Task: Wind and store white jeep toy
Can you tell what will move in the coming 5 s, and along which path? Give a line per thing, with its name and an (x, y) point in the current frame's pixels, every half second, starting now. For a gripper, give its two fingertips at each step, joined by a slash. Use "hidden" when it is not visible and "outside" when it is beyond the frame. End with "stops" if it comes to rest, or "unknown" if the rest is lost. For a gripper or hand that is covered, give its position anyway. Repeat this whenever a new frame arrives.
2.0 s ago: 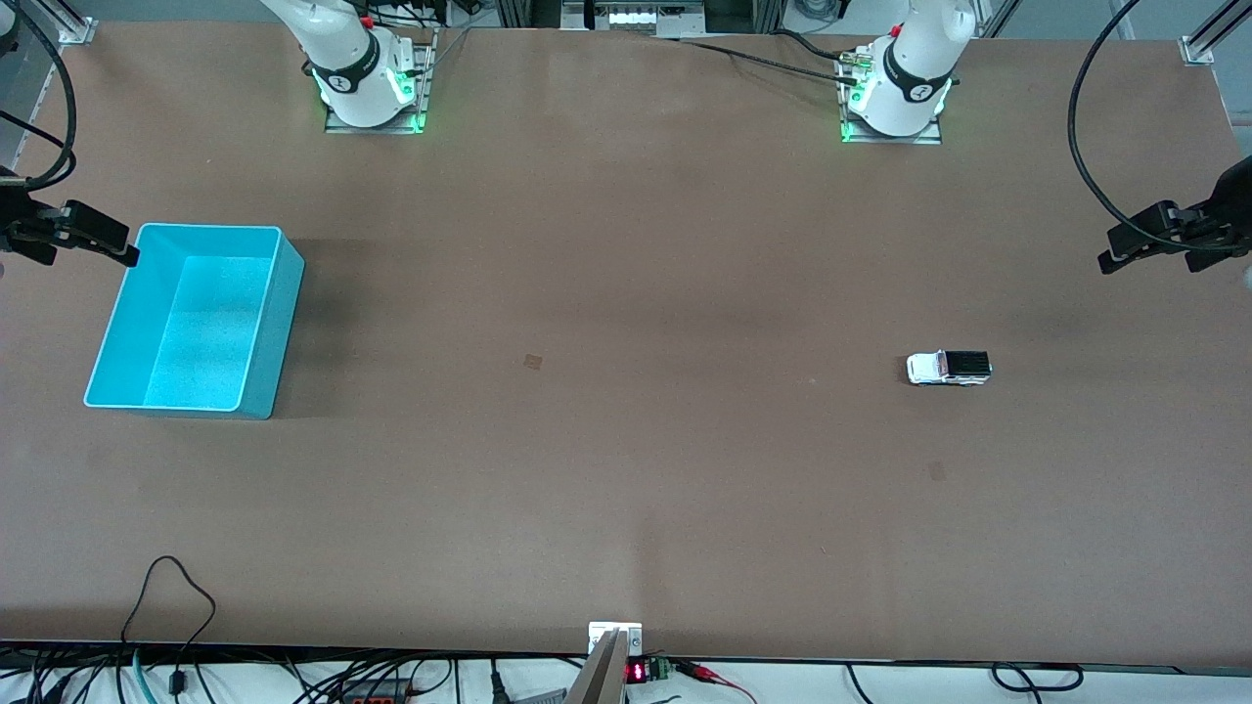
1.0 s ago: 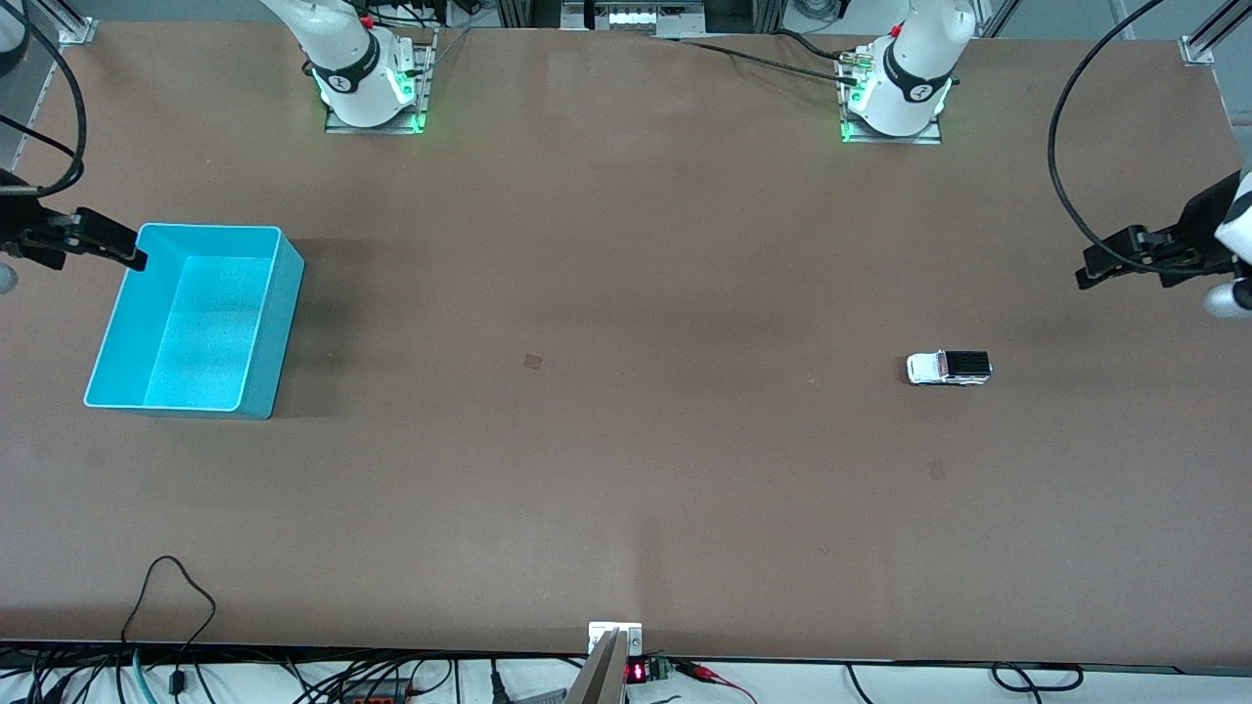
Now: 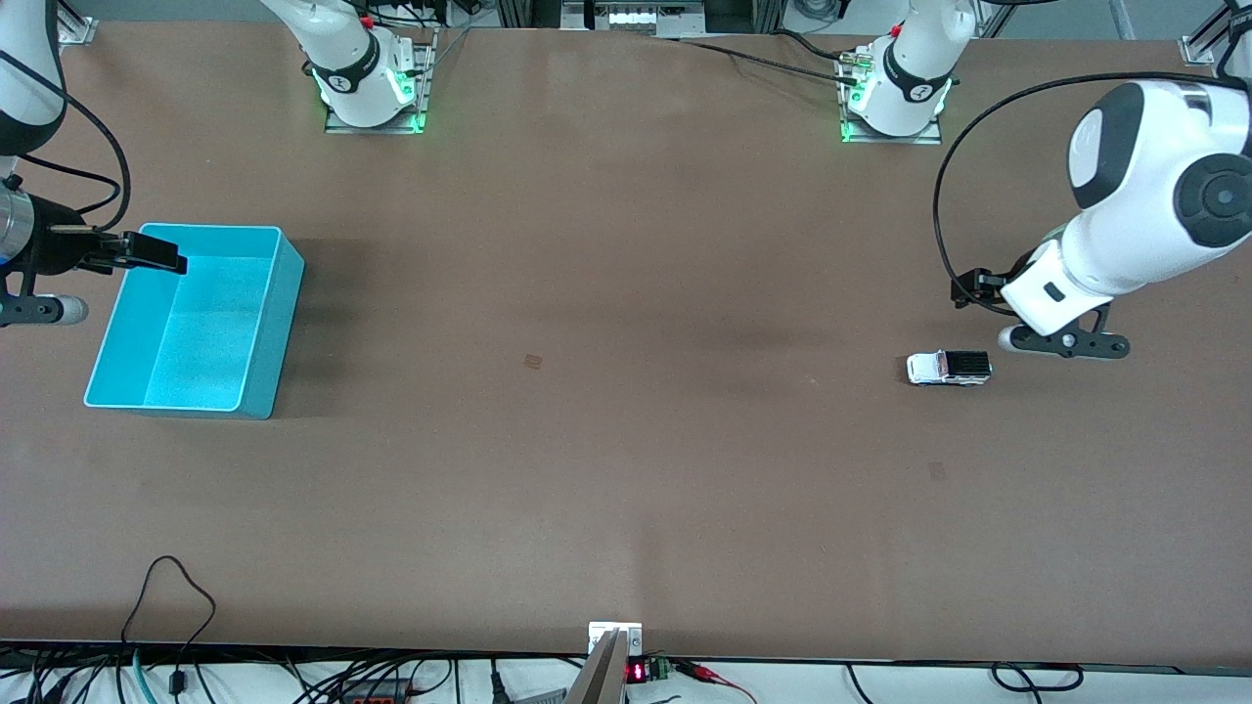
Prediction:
robot's left gripper: (962, 302)/(1027, 308) (977, 292)/(1034, 314) (979, 293)/(1027, 328) (978, 319)/(1005, 367) (965, 333)/(977, 384) (964, 334)/(971, 385) (966, 340)/(972, 390) (963, 337)/(969, 386) (959, 336)/(964, 383) (957, 339)/(961, 380) (957, 350)/(960, 377)

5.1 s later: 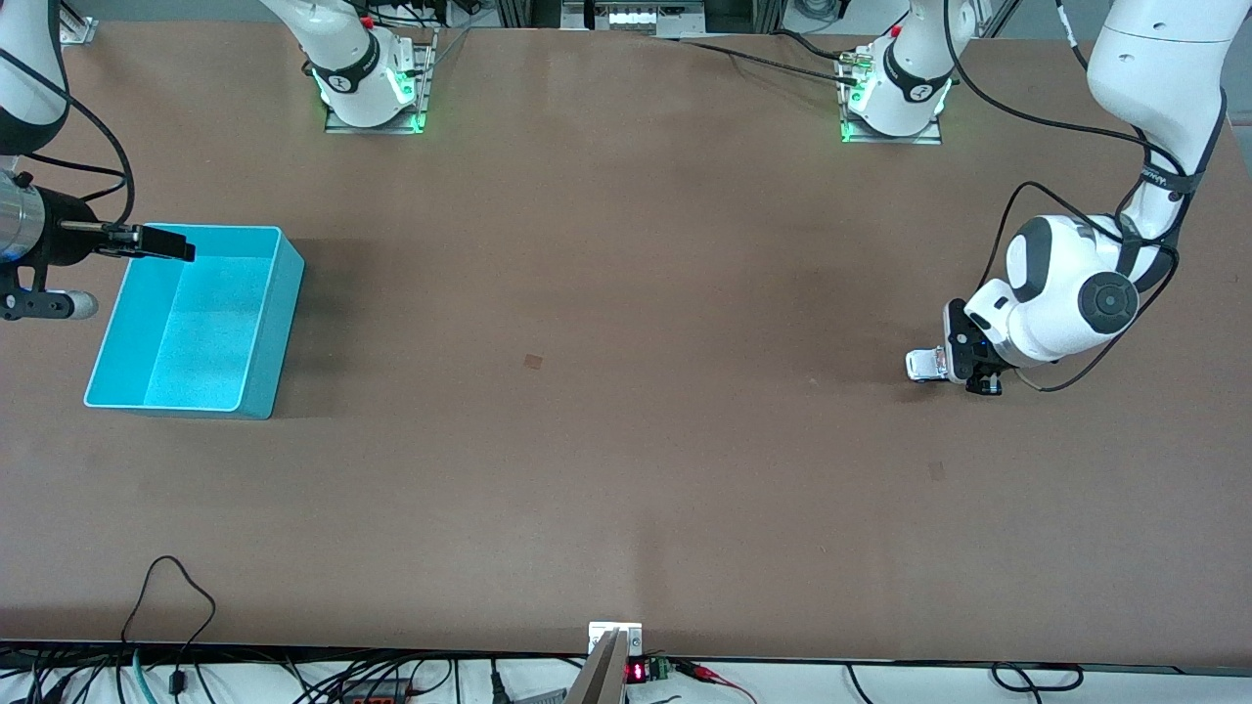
white toy jeep: (947, 364) (946, 361) (945, 356) (948, 356) (952, 356) (958, 358) (961, 358) (972, 358) (998, 358) (1023, 358) (1039, 358)
robot's left gripper: (957, 350)/(960, 377) (957, 346)/(959, 373) (955, 342)/(957, 369) (957, 345)/(958, 371) (965, 344)/(968, 371) (968, 344)/(971, 370) (970, 345)/(973, 371) (982, 345)/(986, 371) (1007, 344)/(1011, 371) (1035, 345)/(1039, 371) (1047, 344)/(1051, 371)

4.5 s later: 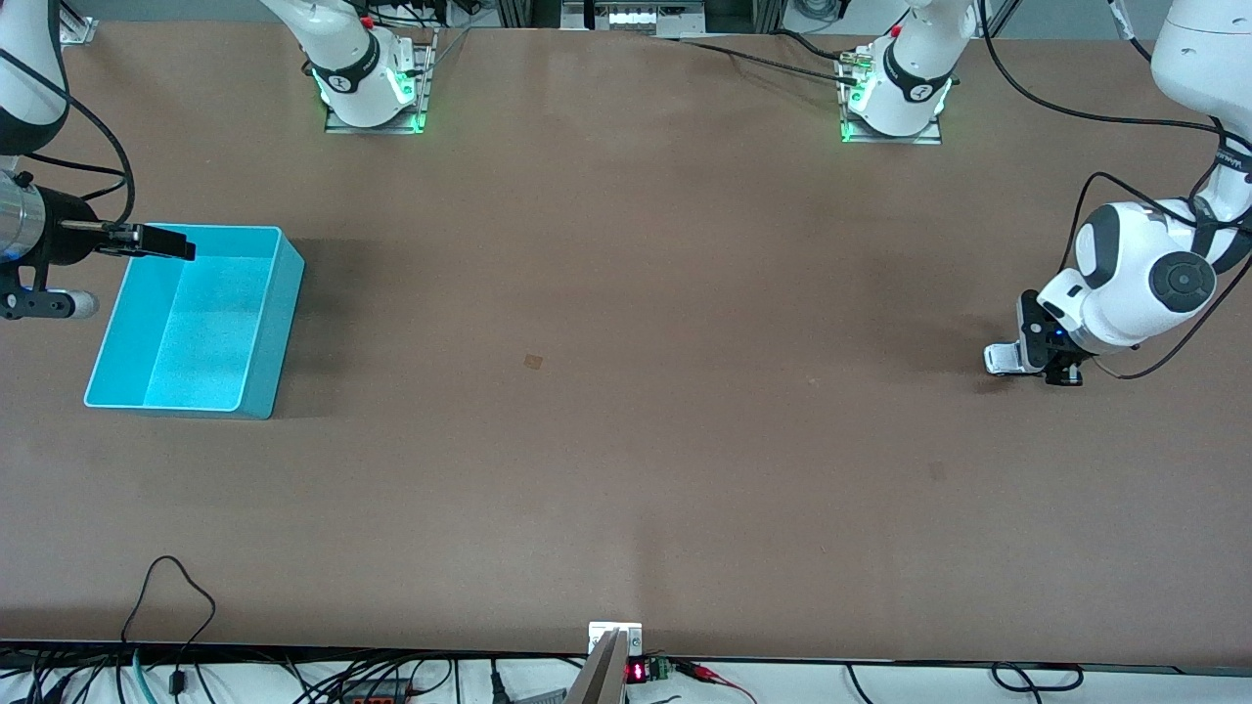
white toy jeep: (1025, 358) (1040, 358) (1053, 358) (1061, 358) (1052, 357) (1006, 355) (945, 351) (838, 340) (724, 329) (604, 316) (497, 304)
robot's left gripper: (1037, 345)/(1040, 371) (1049, 345)/(1052, 371) (1065, 345)/(1068, 371) (1075, 345)/(1078, 372) (1071, 345)/(1074, 375) (1071, 339)/(1071, 389) (1094, 316)/(1097, 371) (1074, 335)/(1081, 392) (1061, 347)/(1077, 407) (1016, 352)/(1041, 410) (1010, 368)/(1058, 420)

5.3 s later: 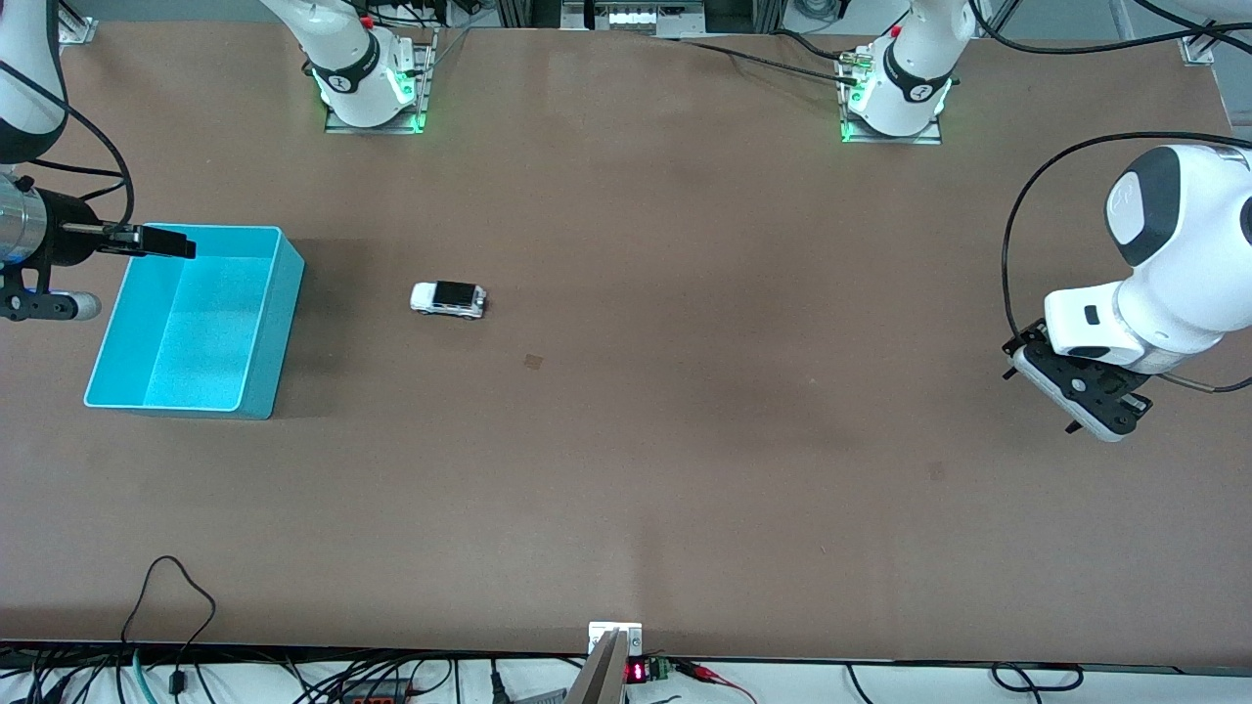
white toy jeep: (448, 299) (405, 293) stops
robot's left gripper: (1012, 376)/(1069, 424) (1015, 383)/(1083, 415) (1030, 381)/(1104, 393) (1096, 363)/(1175, 365) (1094, 328)/(1175, 329) (1099, 314)/(1180, 314) stops
robot's right gripper: (127, 246)/(191, 250) (127, 246)/(191, 250) (131, 245)/(194, 250) (152, 243)/(213, 255) (243, 212)/(293, 244) (329, 219)/(350, 269) (371, 240)/(372, 292) (387, 249)/(384, 300) (404, 248)/(405, 297) (408, 253)/(408, 302) (412, 260)/(412, 307)

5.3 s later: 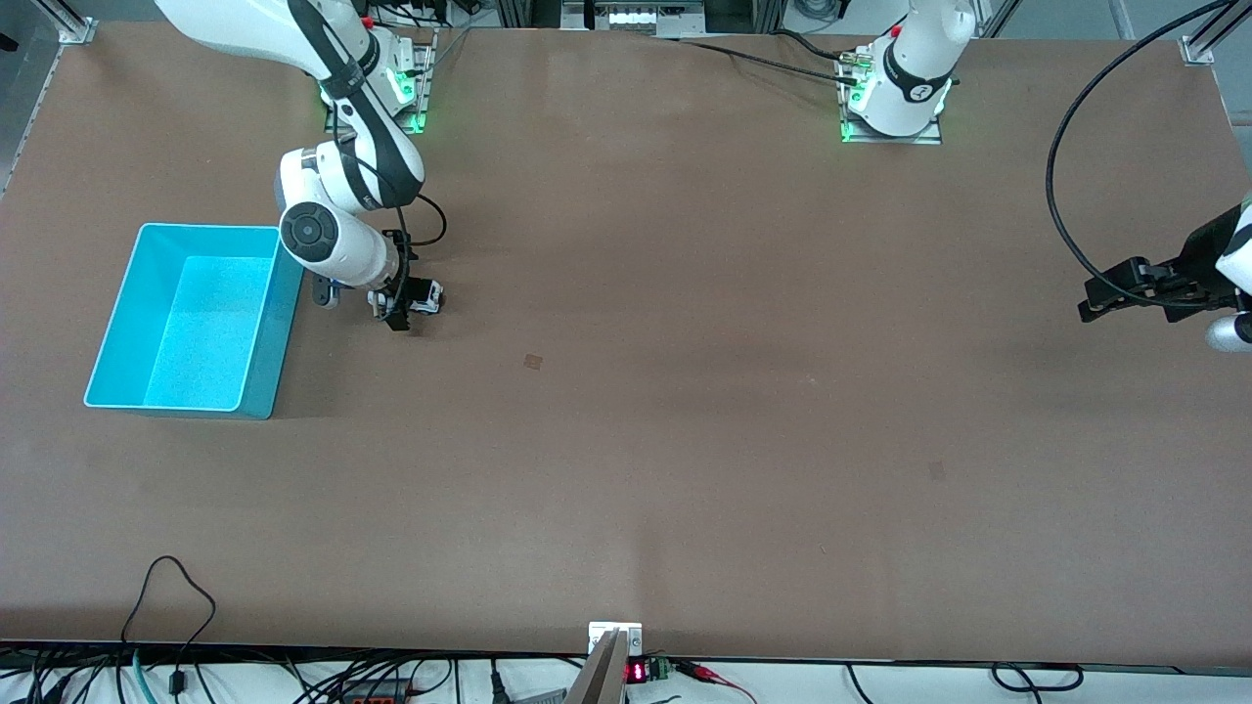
white toy jeep: (405, 293) (405, 295) (405, 295) (403, 292) (348, 287) (283, 281) (220, 277) (184, 292) (185, 300) (204, 304) (223, 309)
robot's right gripper: (412, 260)/(412, 308) (411, 261)/(411, 309) (411, 264)/(412, 306) (411, 273)/(414, 299) (396, 269)/(403, 295) (304, 253)/(320, 278) (200, 252)/(229, 267) (149, 265)/(180, 275) (162, 286)/(193, 293) (183, 291)/(212, 294) (206, 293)/(234, 296)

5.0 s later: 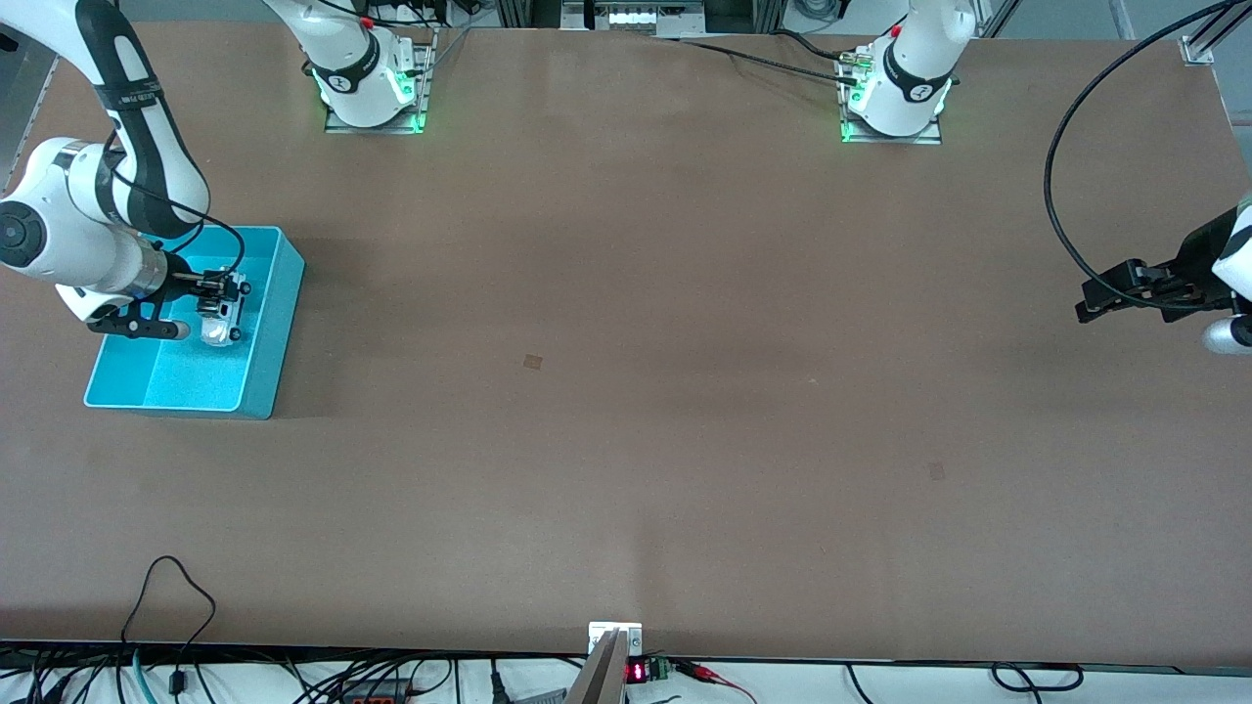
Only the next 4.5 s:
robot's right gripper: (208, 293)/(236, 296) (219, 294)/(246, 297) (214, 294)/(241, 297) (217, 296)/(243, 298) (210, 295)/(246, 299) (194, 298)/(240, 302) (144, 290)/(202, 295) (67, 296)/(138, 299) (29, 268)/(102, 273) (42, 266)/(118, 265)

